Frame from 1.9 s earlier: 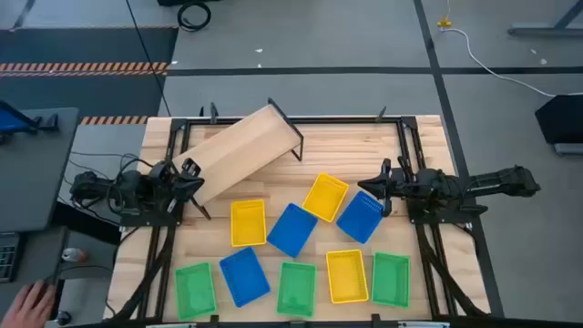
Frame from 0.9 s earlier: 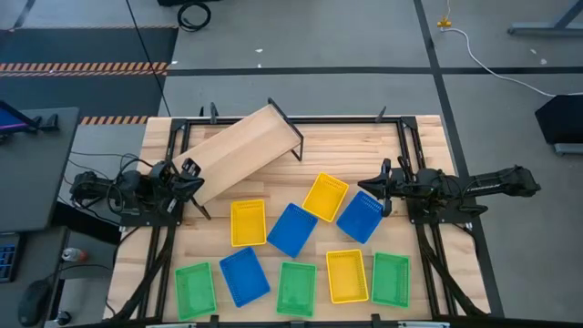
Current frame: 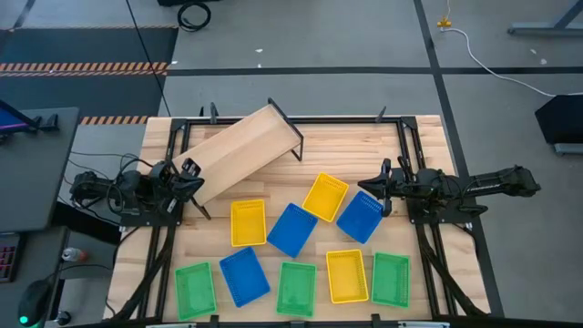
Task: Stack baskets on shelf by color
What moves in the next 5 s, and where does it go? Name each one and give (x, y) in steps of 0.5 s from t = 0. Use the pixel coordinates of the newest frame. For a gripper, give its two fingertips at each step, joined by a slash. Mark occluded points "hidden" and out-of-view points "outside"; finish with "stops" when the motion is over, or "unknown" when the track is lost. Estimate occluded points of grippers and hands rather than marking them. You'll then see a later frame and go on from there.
robot's left gripper: (205, 181)/(204, 182) (205, 181)/(204, 182) (205, 181)/(204, 182) (212, 195)/(211, 197) (222, 201)/(221, 203) (222, 197)/(221, 199) (226, 191)/(225, 200) stops
robot's right gripper: (357, 183)/(357, 182) (357, 183)/(357, 182) (357, 183)/(357, 182) (357, 183)/(357, 182) (358, 181)/(358, 180) (362, 175)/(362, 173) (358, 181)/(358, 179) (324, 188)/(325, 182) (323, 208)/(326, 202) (323, 216)/(326, 210) (325, 220)/(331, 207)

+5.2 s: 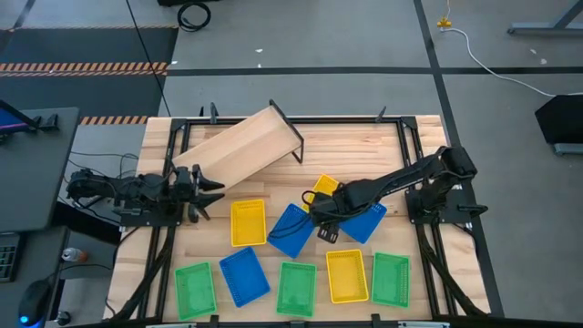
yellow plastic basket: (325, 198) (323, 195) (322, 186) (321, 186) (321, 186) (309, 174) (290, 155) (273, 136) (268, 124) stops
robot's left gripper: (225, 186)/(225, 195) (224, 179)/(225, 187) (221, 174)/(222, 183) (221, 175)/(222, 184) (222, 177)/(223, 187) (219, 172)/(220, 182) (217, 173)/(217, 184) (219, 181)/(219, 191) (216, 166)/(218, 177) (228, 161)/(230, 173) (229, 164)/(231, 175)
robot's right gripper: (325, 223)/(331, 209) (324, 223)/(326, 210) (329, 216)/(331, 203) (320, 211)/(322, 197) (323, 209)/(324, 196) (326, 201)/(326, 201) (320, 187)/(320, 187) (286, 155)/(286, 154) (282, 146)/(282, 145) (282, 146)/(282, 145) (286, 141)/(283, 134)

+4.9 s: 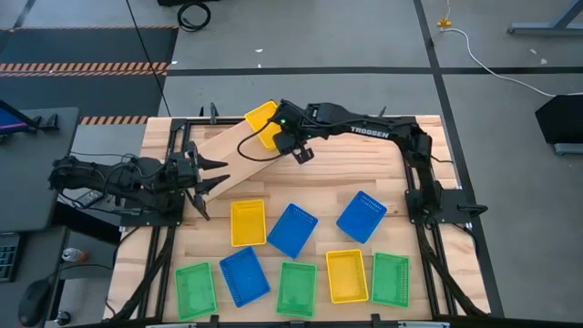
blue plastic basket: (292, 230) (292, 230) (292, 230) (292, 232) (291, 234) (293, 232) (301, 220) (307, 211) (307, 210) (307, 209) (304, 206)
robot's left gripper: (229, 164)/(231, 175) (230, 165)/(232, 176) (236, 173)/(237, 183) stops
robot's right gripper: (285, 140)/(283, 135) (288, 167)/(286, 157) (306, 210)/(307, 201) (309, 203)/(310, 195) (302, 220)/(303, 211) (297, 238)/(297, 229) (305, 207)/(306, 198) (304, 220)/(304, 210) (307, 242)/(306, 232) (308, 240)/(307, 226) (307, 225)/(307, 223)

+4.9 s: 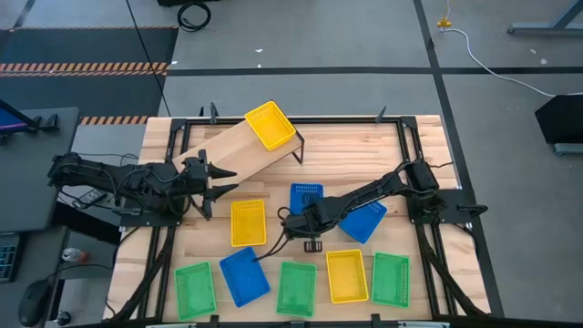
blue plastic basket: (306, 205) (297, 210) (274, 195) (248, 170) (237, 155) (237, 151) (235, 152) (234, 154) (236, 151) (238, 147) (240, 145)
robot's left gripper: (237, 174)/(239, 184) (237, 174)/(239, 184) (234, 174)/(235, 184) (229, 187)/(229, 197) stops
robot's right gripper: (307, 227)/(306, 220) (307, 230)/(307, 230) (286, 218)/(285, 218) (262, 190)/(262, 190) (252, 177)/(252, 176) (250, 170)/(250, 169) (252, 172)/(251, 170) (254, 168)/(252, 162) (254, 166)/(252, 161) stops

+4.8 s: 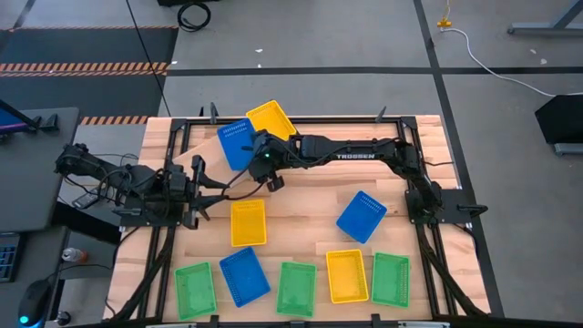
robot's left gripper: (230, 187)/(229, 197) (230, 188)/(229, 197) (230, 188)/(229, 197) (230, 188)/(229, 197) (230, 188)/(229, 197) (230, 188)/(229, 197) (230, 188)/(229, 197) (234, 186)/(234, 194) (241, 192)/(241, 201) (255, 255)/(252, 265) (274, 295)/(270, 307)
robot's right gripper: (252, 163)/(251, 161) (252, 167)/(251, 163) (254, 168)/(251, 162) (255, 169)/(252, 165) (254, 167)/(253, 166) (254, 162)/(252, 157) (257, 170)/(255, 164) (294, 212)/(292, 205) (307, 234)/(306, 228) (315, 262)/(315, 255) (329, 285)/(331, 277)

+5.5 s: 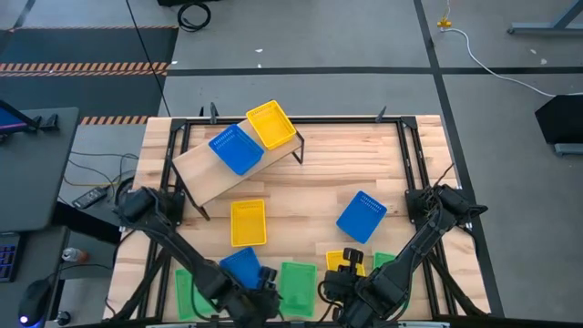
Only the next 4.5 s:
green plastic basket: (297, 289) (297, 289) (297, 289) (297, 274) (289, 249) (247, 190) (222, 181) (211, 185) (204, 180) (198, 172)
robot's left gripper: (281, 299)/(277, 314) (279, 310)/(276, 324) (282, 304)/(279, 317) (284, 301)/(283, 308) (281, 268)/(281, 269) (243, 212)/(243, 214) (217, 200)/(217, 201) (215, 204)/(215, 205) (209, 197)/(210, 198) (203, 193)/(204, 195)

